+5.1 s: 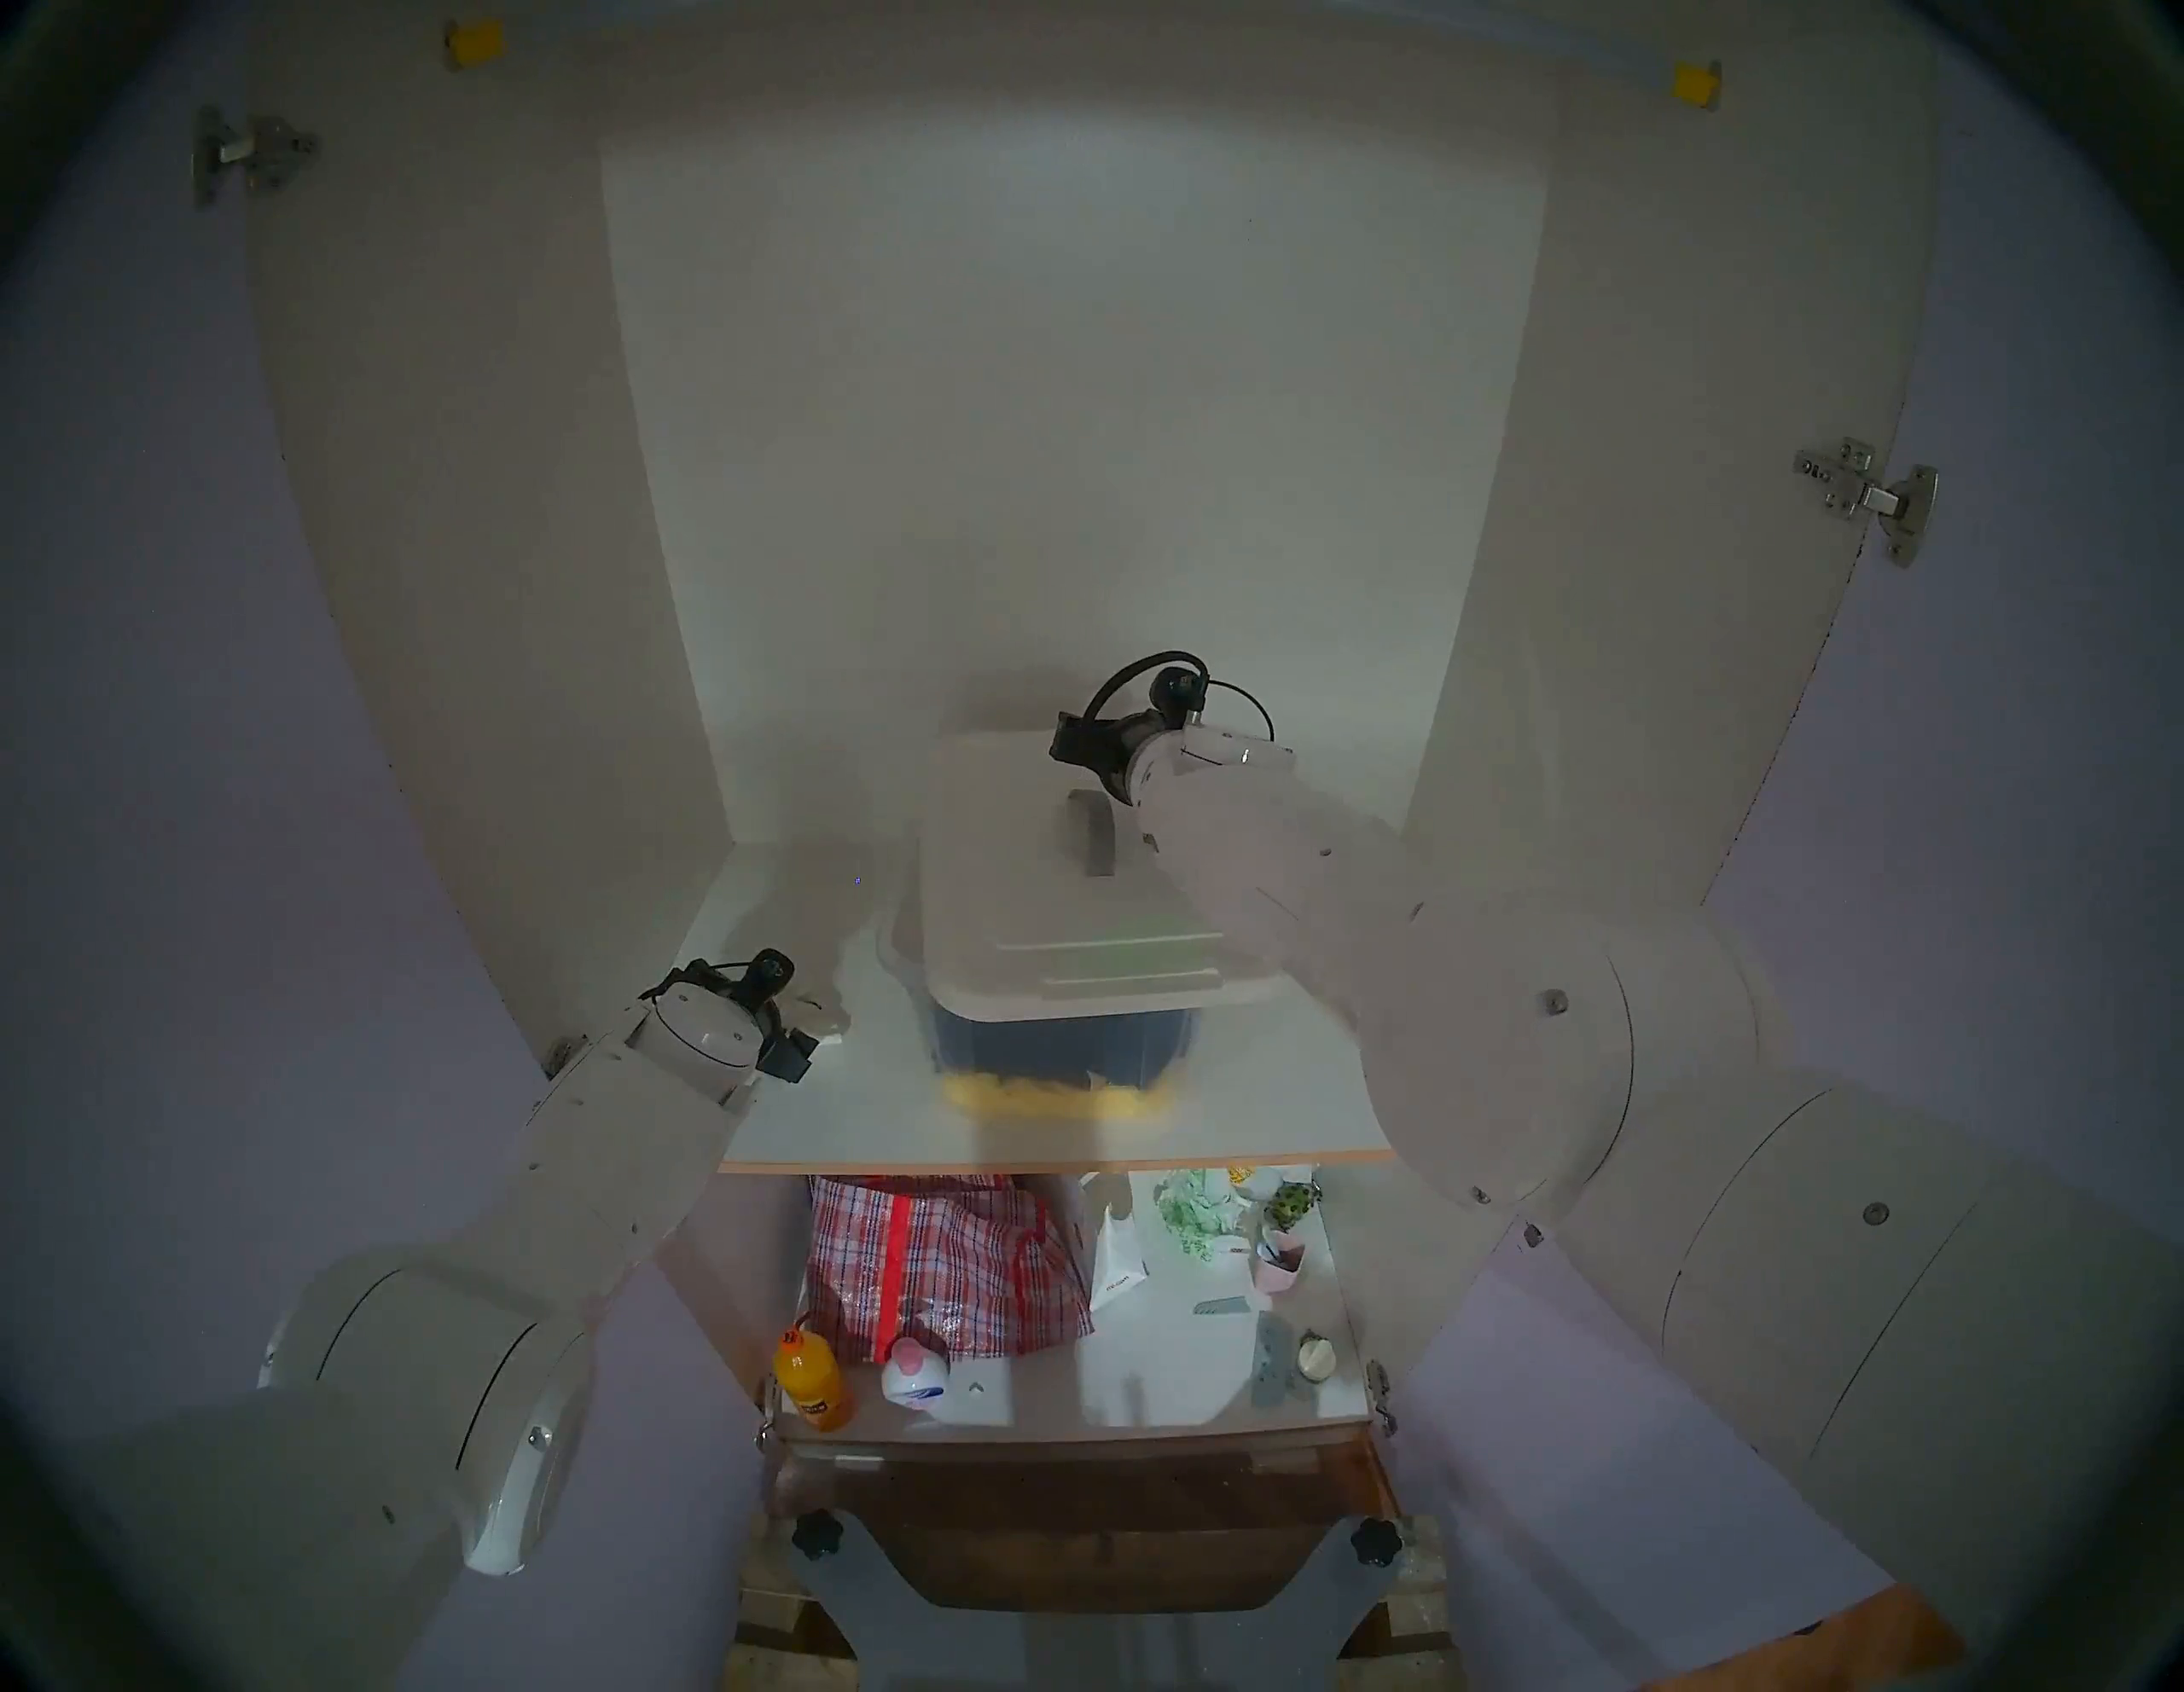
robot's left gripper: (730, 989)/(794, 1033) (729, 990)/(794, 1033) (729, 990)/(793, 1033) (729, 991)/(793, 1035) (729, 990)/(793, 1034) (729, 988)/(794, 1032) (713, 949)/(775, 997) (717, 825)/(779, 880) (698, 797)/(772, 840) (820, 768)/(896, 800) (898, 724)/(980, 756)
robot's right gripper: (1141, 743)/(1066, 725) (1230, 694)/(1156, 674) (1316, 726)/(1243, 704) (1402, 717)/(1326, 698) (1448, 710)/(1367, 695) (1443, 825)/(1364, 810) stops

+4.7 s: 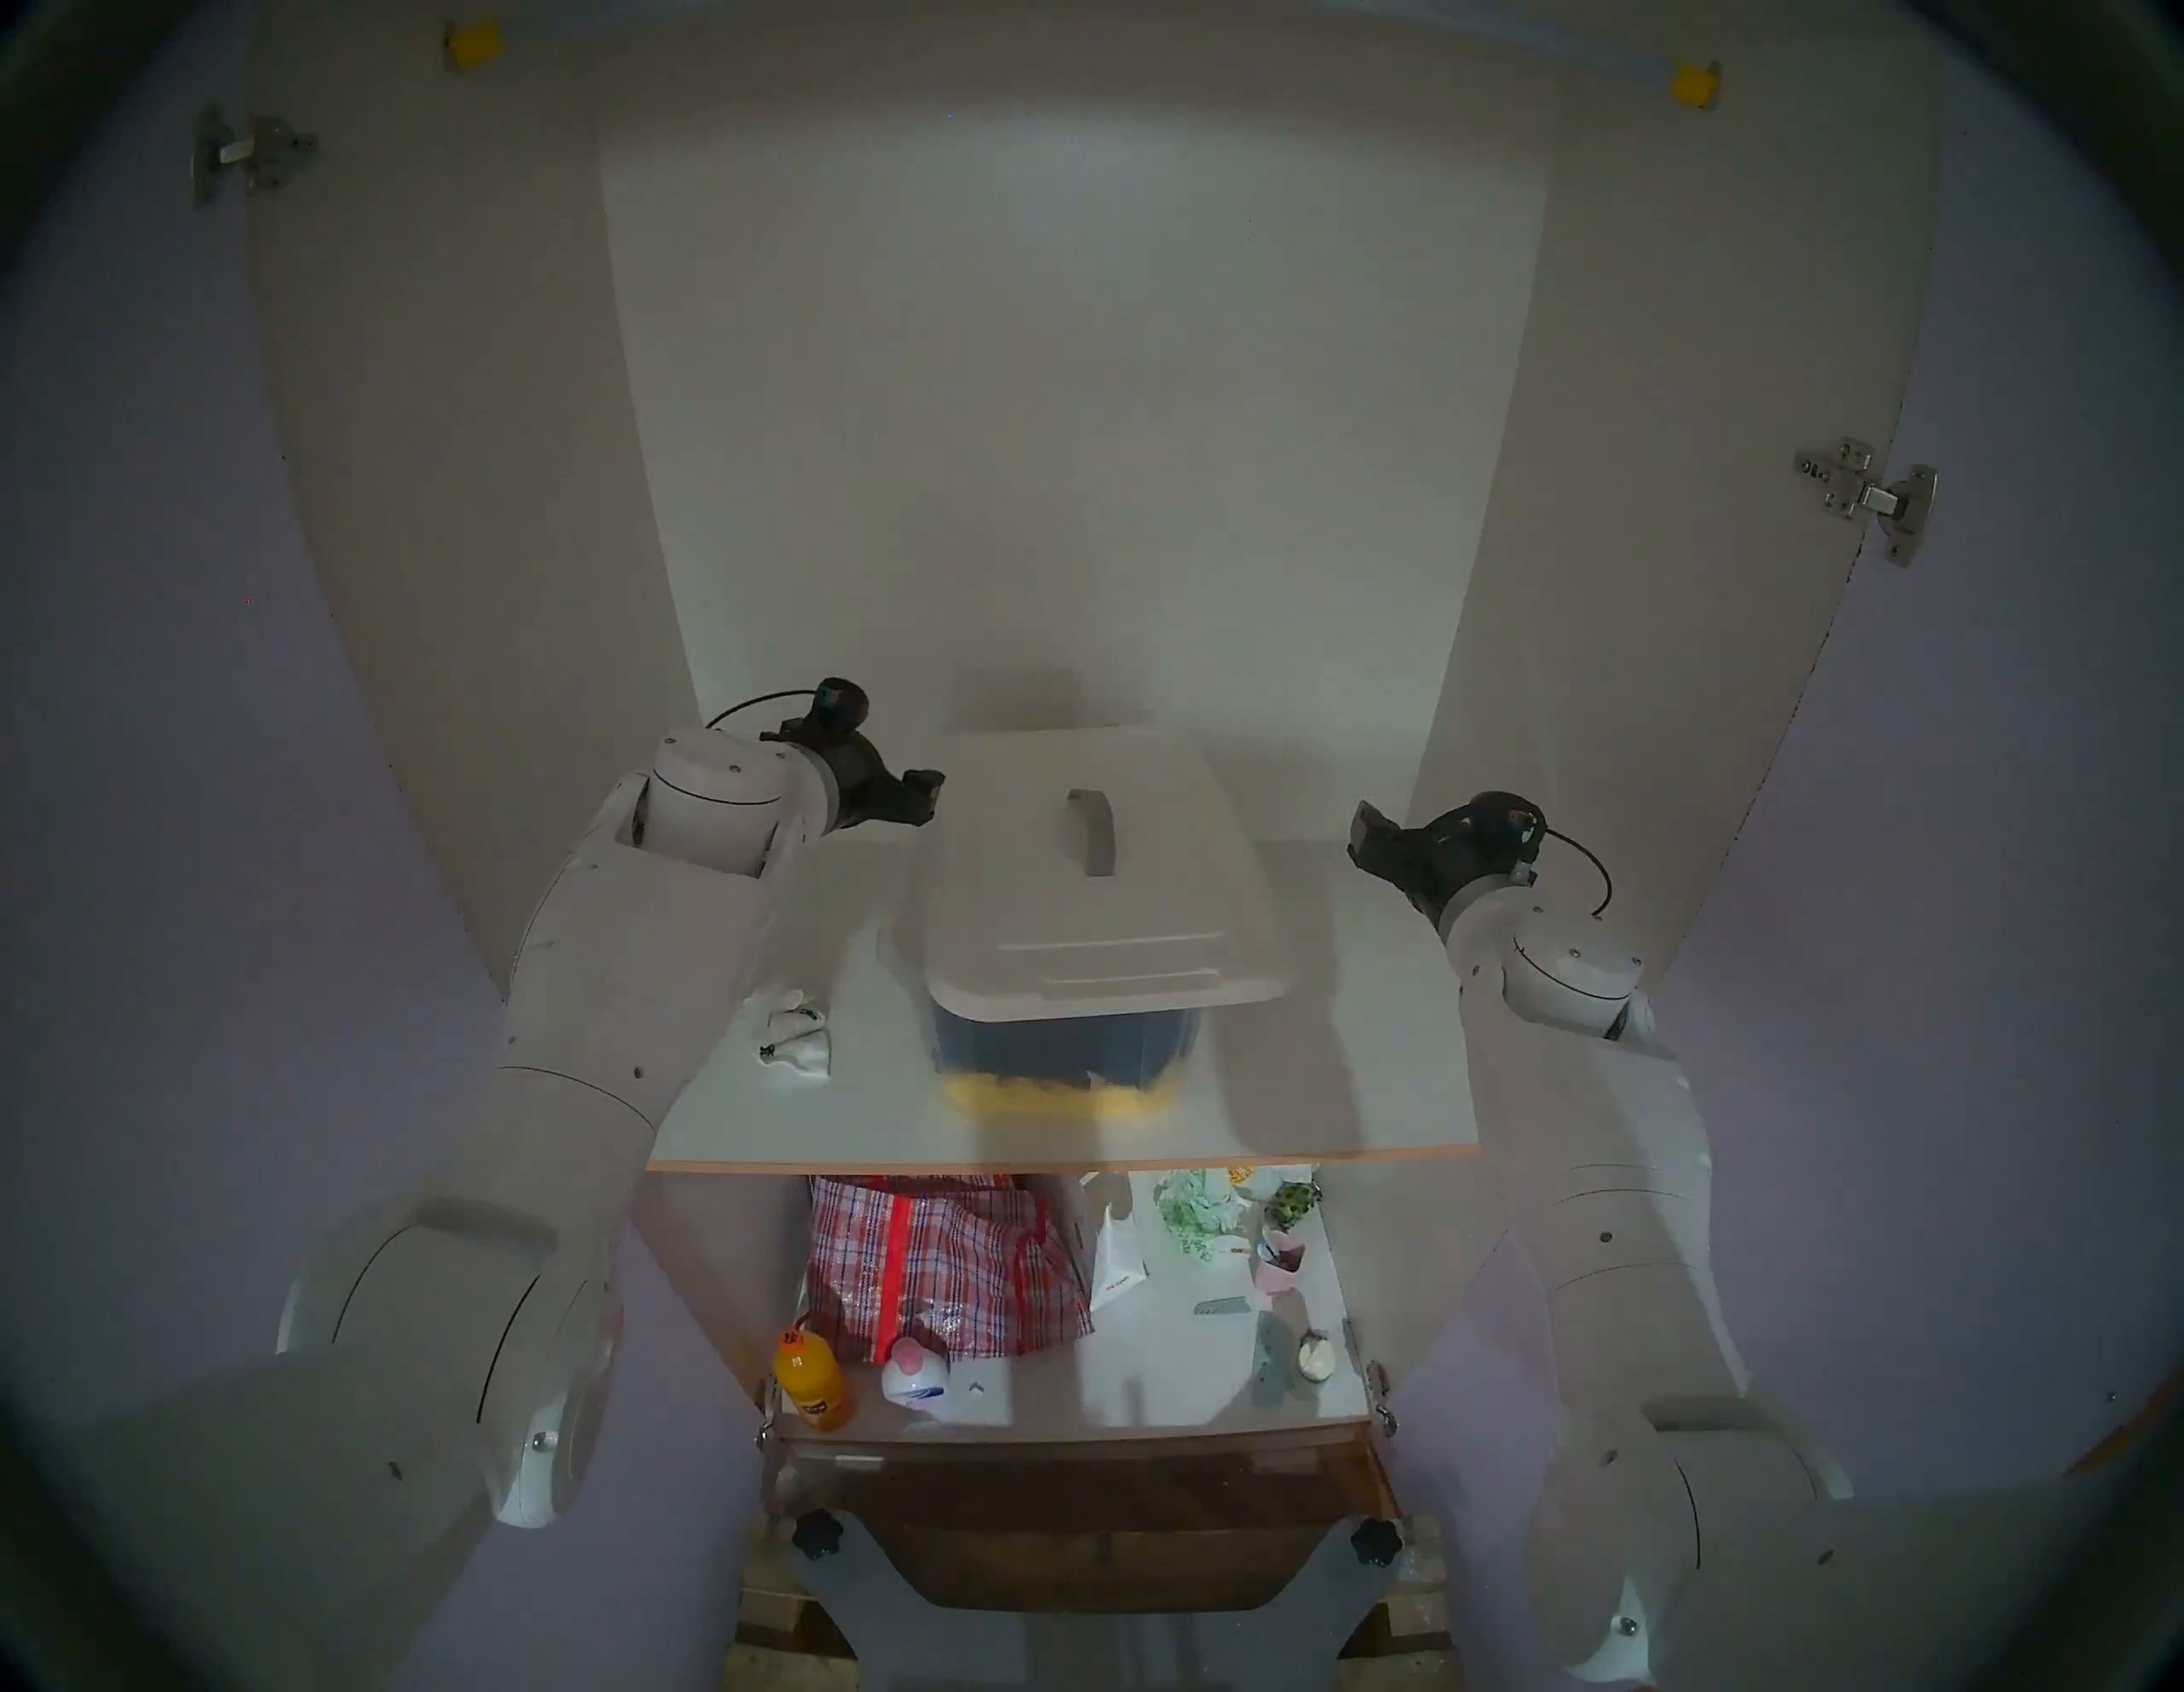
white lid with grey handle: (1099, 870) (1099, 870) (1099, 870) (1099, 870) (1099, 870) (1096, 861) (1090, 857) (1068, 851) (1055, 841) (1052, 833) (1053, 819)
robot's left gripper: (853, 740)/(931, 771) (922, 761)/(1003, 791) (957, 778)/(1038, 803) (1050, 787)/(1131, 818) (1046, 807)/(1124, 837) (1073, 807)/(1139, 829) (1101, 823)/(1110, 827) (1085, 815)/(1100, 821) (1059, 816)/(1081, 827) (1078, 772)/(1090, 778) (1064, 809)/(1072, 813)

